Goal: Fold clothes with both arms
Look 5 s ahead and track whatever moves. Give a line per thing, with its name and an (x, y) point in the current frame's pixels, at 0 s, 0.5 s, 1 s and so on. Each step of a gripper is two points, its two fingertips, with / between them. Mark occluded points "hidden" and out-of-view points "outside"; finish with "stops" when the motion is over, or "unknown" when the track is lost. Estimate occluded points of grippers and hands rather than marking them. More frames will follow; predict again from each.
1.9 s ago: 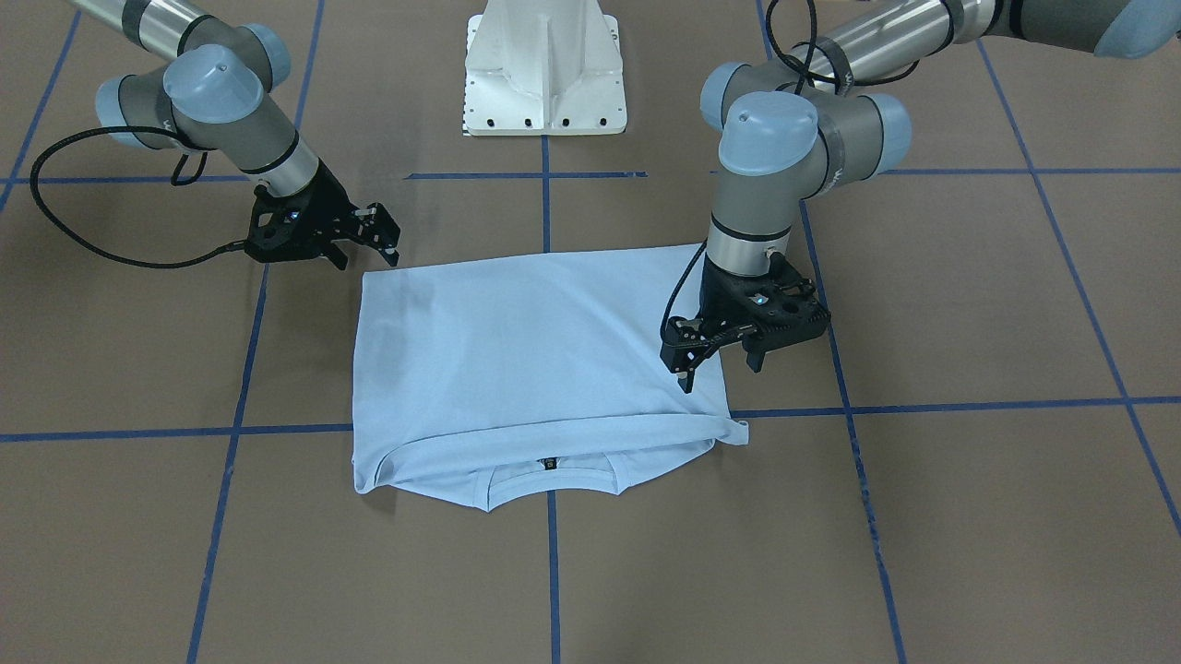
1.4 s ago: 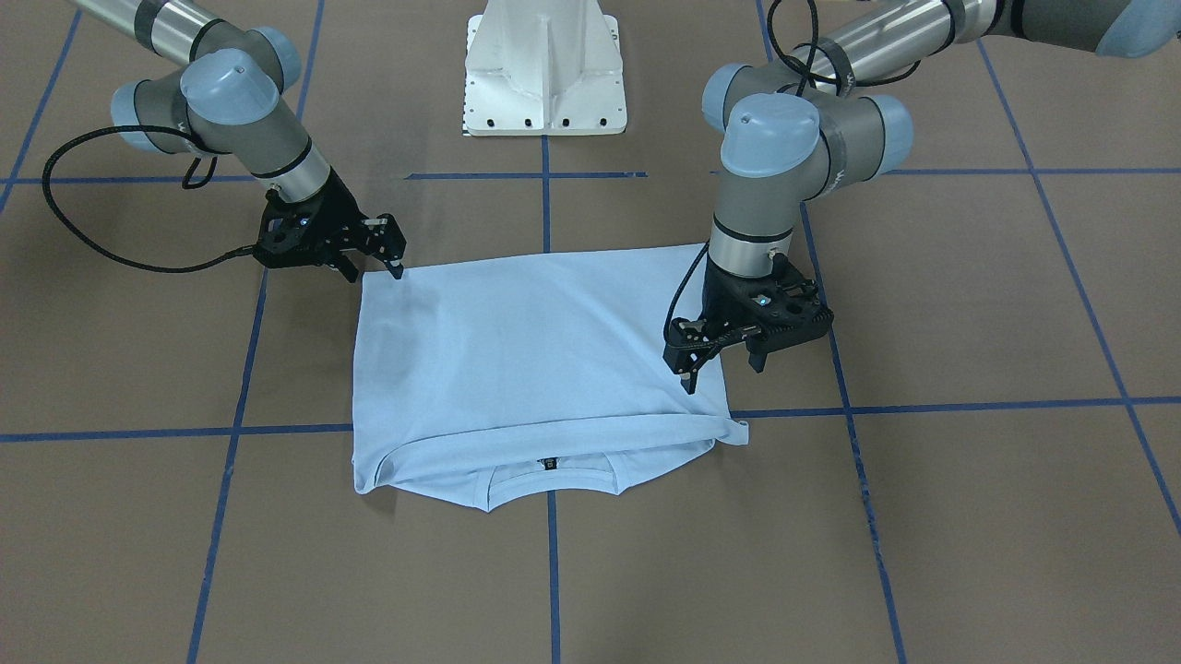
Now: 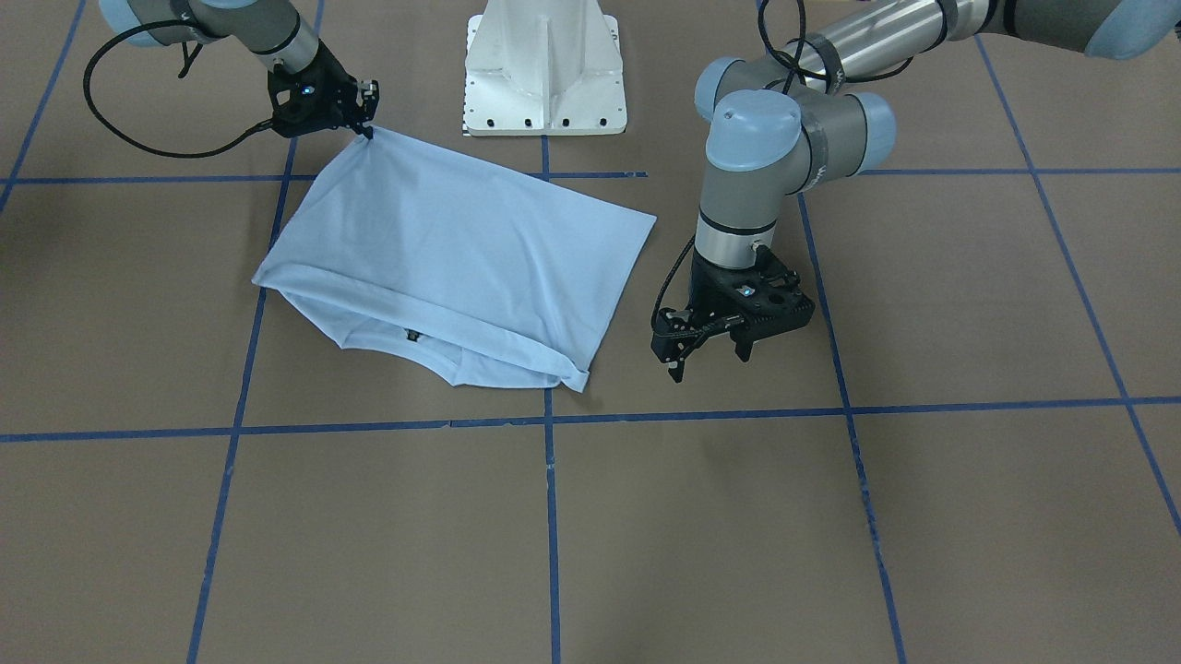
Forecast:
light blue t-shirt: (458, 260) (453, 252) (449, 244) (445, 236) (445, 236) (446, 237) (447, 239) (450, 242) (482, 284) (523, 333) (537, 357)
robot's left gripper: (738, 361)/(677, 379) (725, 344)/(663, 360) (711, 269)/(655, 283) (652, 199)/(610, 222) (641, 191)/(606, 213) (636, 202)/(615, 215) (624, 208)/(623, 209) (640, 234)/(639, 235) (657, 324)/(656, 325) (685, 434)/(683, 435) (657, 512)/(655, 512)
robot's right gripper: (371, 140)/(369, 140) (392, 89)/(364, 98) (416, 116)/(364, 136) (413, 154)/(358, 174) (414, 171)/(359, 190) (417, 173)/(361, 193) (416, 175)/(360, 195) (415, 176)/(359, 195) (412, 179)/(356, 198) (412, 198)/(356, 216) (419, 208)/(363, 225)

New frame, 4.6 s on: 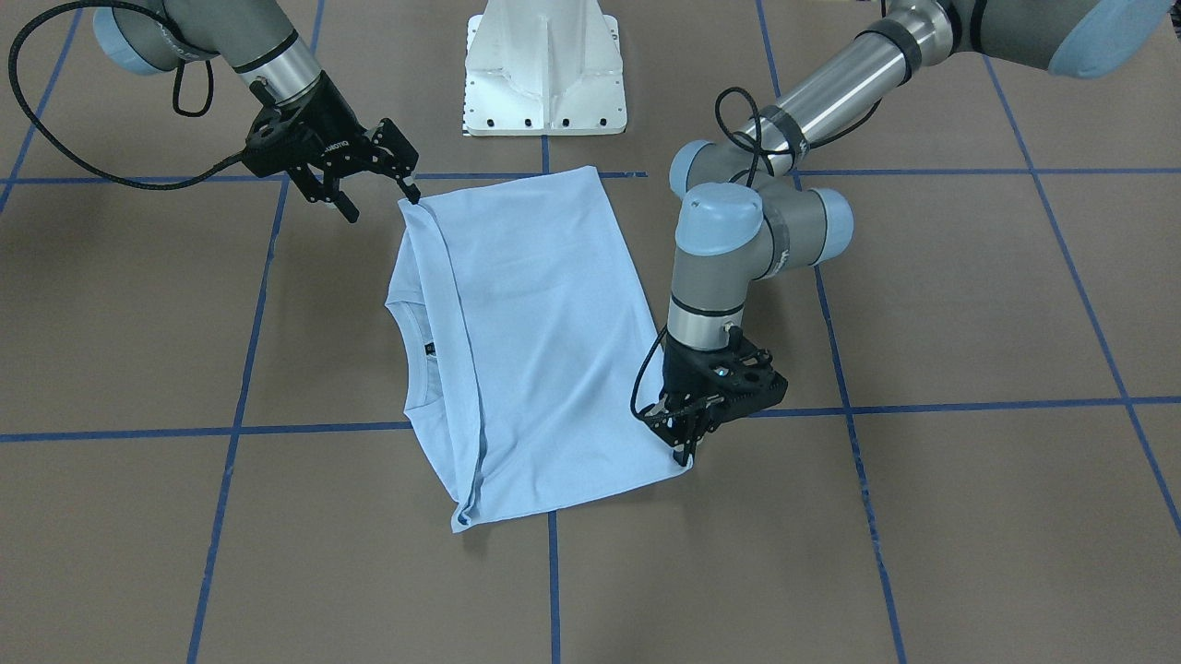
light blue t-shirt: (533, 345) (538, 361) (542, 377) (546, 391) stops
robot's left gripper: (681, 462)/(680, 462) (656, 523)/(654, 524) (704, 549)/(671, 557) (750, 502)/(684, 516) (758, 425)/(688, 434) (758, 413)/(689, 422) (750, 409)/(683, 418) (747, 408)/(680, 417) stops
robot's right gripper: (416, 203)/(360, 221) (420, 209)/(363, 226) (427, 214)/(371, 230) (462, 235)/(401, 248) (488, 243)/(426, 260) (505, 224)/(455, 254) (499, 230)/(467, 251) (491, 237)/(468, 253) (484, 244)/(471, 253) (479, 248)/(473, 252) (473, 251)/(472, 251)

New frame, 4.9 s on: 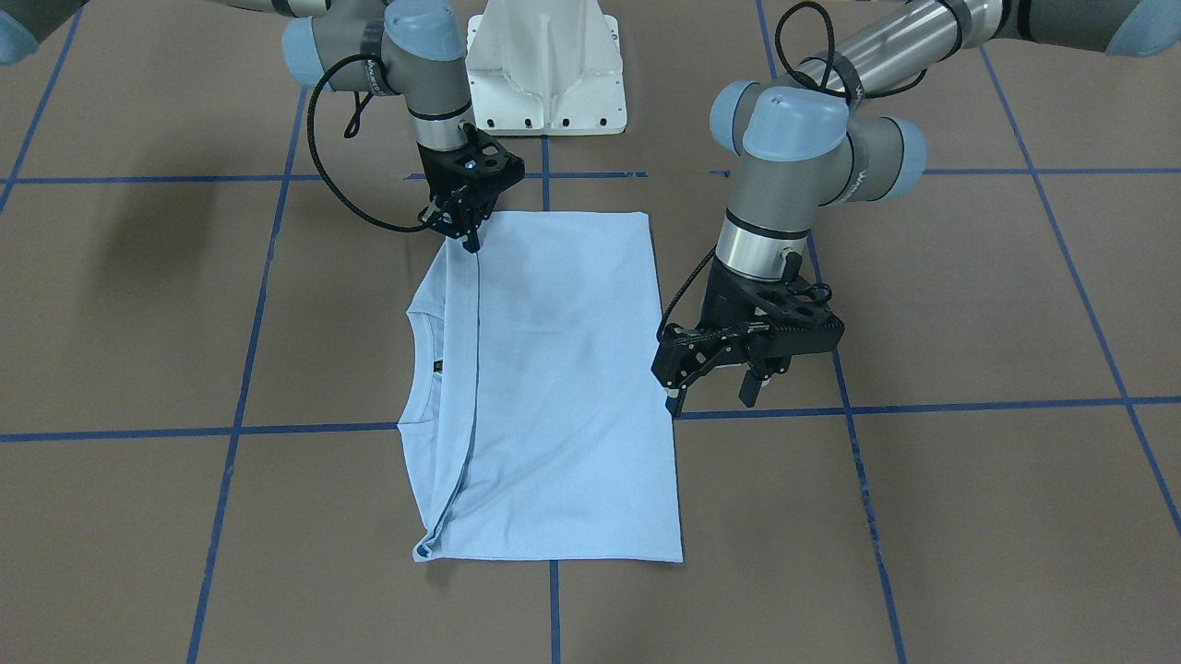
light blue t-shirt: (546, 391) (532, 382) (518, 373) (509, 367) stops
robot's left gripper: (742, 406)/(674, 414) (738, 405)/(670, 414) (732, 401)/(665, 409) (730, 399)/(664, 407) (684, 334)/(627, 345) (651, 237)/(607, 258) (631, 195)/(593, 220) (624, 192)/(589, 214) (617, 198)/(591, 215) (608, 210)/(599, 215) (601, 208)/(599, 208)
robot's right gripper: (474, 250)/(472, 251) (445, 255)/(444, 255) (390, 234)/(390, 234) (399, 230)/(373, 236) (433, 226)/(368, 242) (433, 218)/(368, 231) stops

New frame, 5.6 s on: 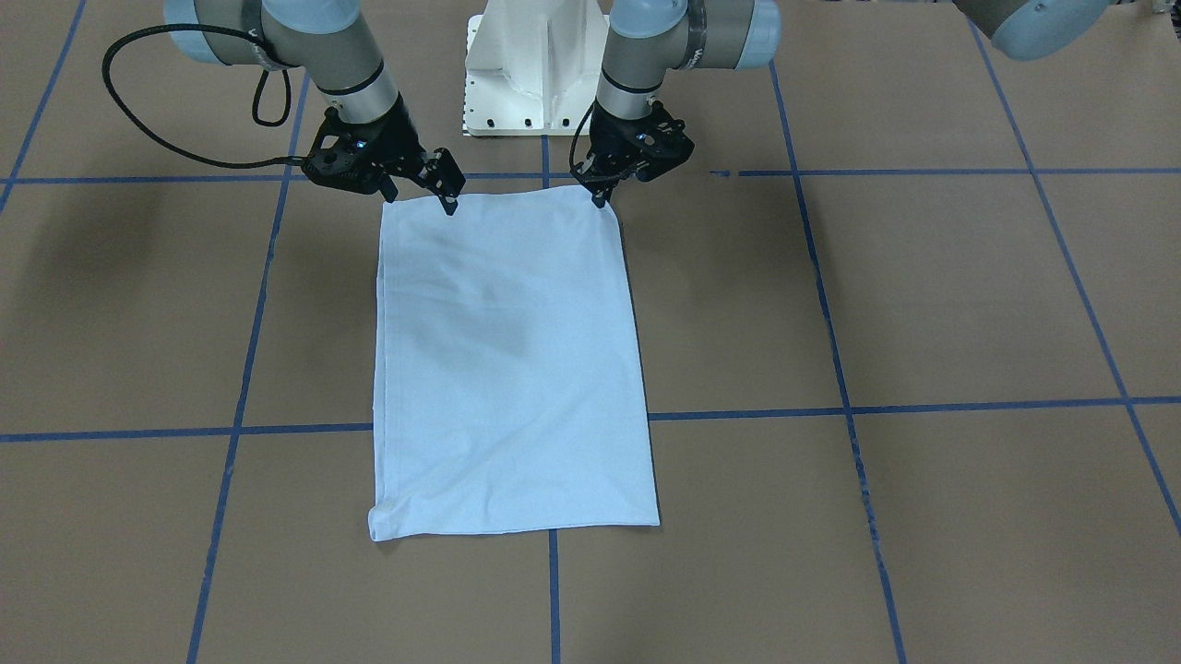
light blue t-shirt: (509, 367) (509, 367) (509, 367) (509, 367) (509, 367) (509, 367) (509, 367) (514, 351) (522, 325) (530, 300) (532, 299)
robot's left gripper: (600, 205)/(598, 206) (599, 205)/(598, 206) (597, 204)/(596, 205) (596, 205)/(595, 205) (596, 205)/(594, 205) (595, 204)/(594, 205) (596, 205)/(594, 205) (596, 206)/(594, 206) (603, 190)/(602, 190) (617, 146)/(616, 147) (619, 137)/(617, 137)
robot's right gripper: (452, 212)/(397, 201) (456, 214)/(406, 198) (443, 219)/(394, 201) (444, 217)/(395, 199) (446, 216)/(398, 198) (442, 215)/(407, 203) (441, 213)/(426, 208) (442, 213)/(440, 212) (448, 201)/(446, 200) (471, 144)/(469, 143) (475, 137)/(473, 137)

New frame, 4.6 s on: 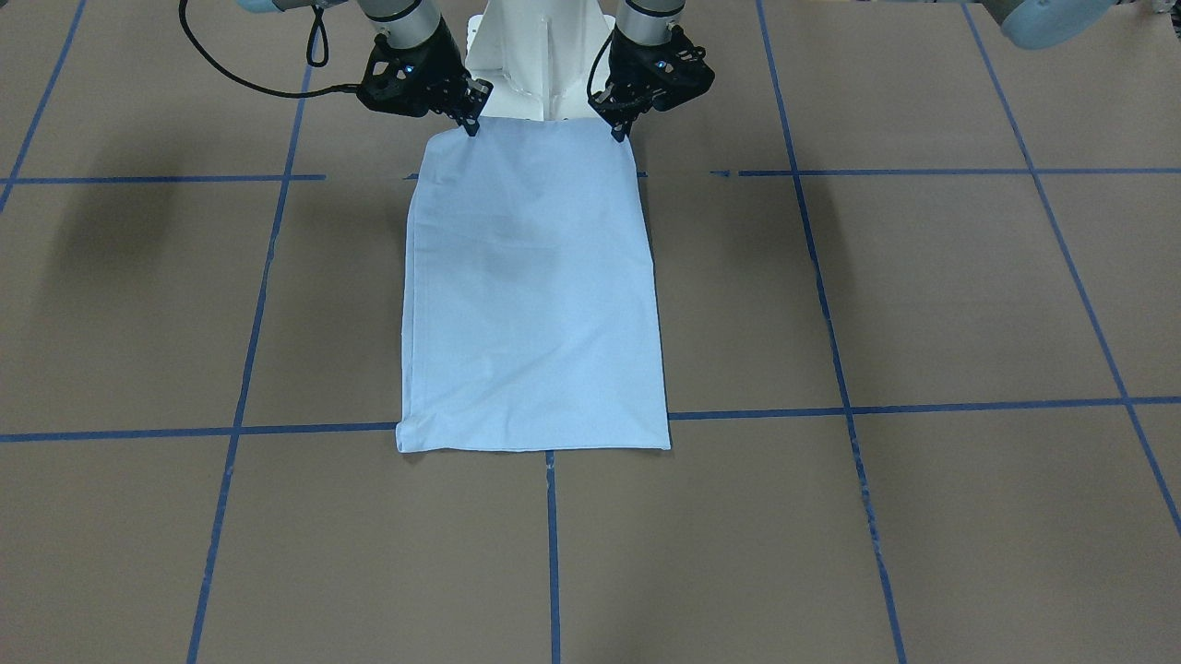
light blue t-shirt: (531, 293) (533, 301) (533, 312) (533, 334) (533, 353) (533, 363) (533, 373) stops
robot's left gripper: (619, 140)/(618, 141) (621, 143)/(619, 144) (628, 193)/(627, 193) (634, 271)/(632, 272) (634, 306)/(632, 307) (657, 395)/(650, 398) (718, 430)/(667, 450) (768, 432)/(708, 450) (953, 437)/(882, 442) outside/(1167, 397) outside
robot's right gripper: (474, 134)/(472, 134) (472, 147)/(470, 147) (476, 219)/(474, 219) (466, 296)/(464, 295) (467, 334)/(465, 333) (463, 419)/(456, 416) (455, 487)/(412, 466) (429, 484)/(365, 467) (249, 495)/(174, 494) outside outside

